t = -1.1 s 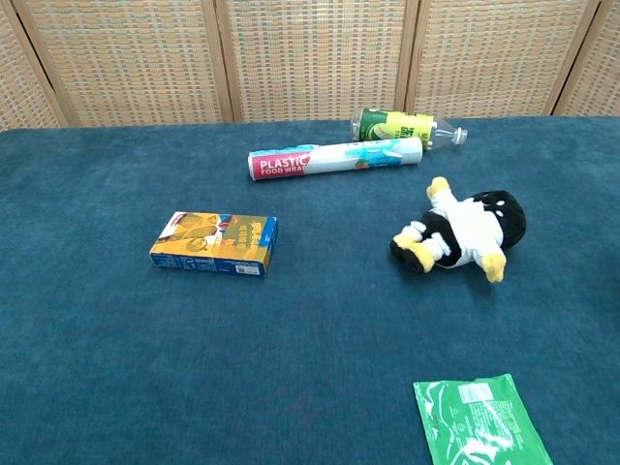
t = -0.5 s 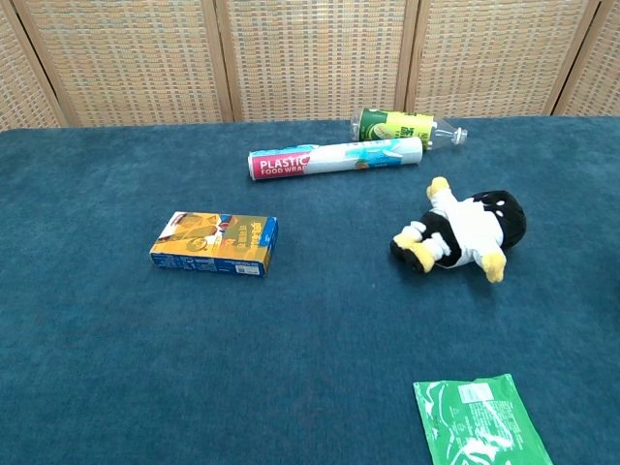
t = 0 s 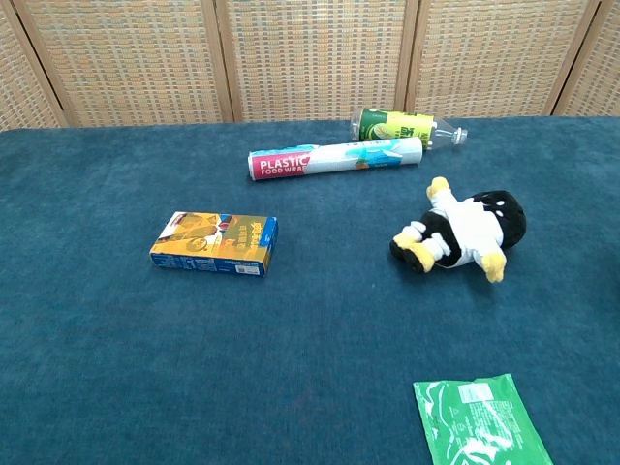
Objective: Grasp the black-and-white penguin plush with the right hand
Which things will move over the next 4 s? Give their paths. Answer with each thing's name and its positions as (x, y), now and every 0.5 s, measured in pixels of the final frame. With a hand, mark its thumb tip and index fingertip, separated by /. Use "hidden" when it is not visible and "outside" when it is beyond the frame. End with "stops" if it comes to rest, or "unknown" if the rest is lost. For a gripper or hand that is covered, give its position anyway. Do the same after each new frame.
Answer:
five-fingered robot hand: outside (618, 174)/(612, 103) (595, 211)/(551, 150) (540, 244)/(499, 200) (521, 262)/(484, 225) (512, 274)/(478, 241) (512, 277)/(477, 247) (509, 279)/(480, 250) (497, 274)/(480, 256)

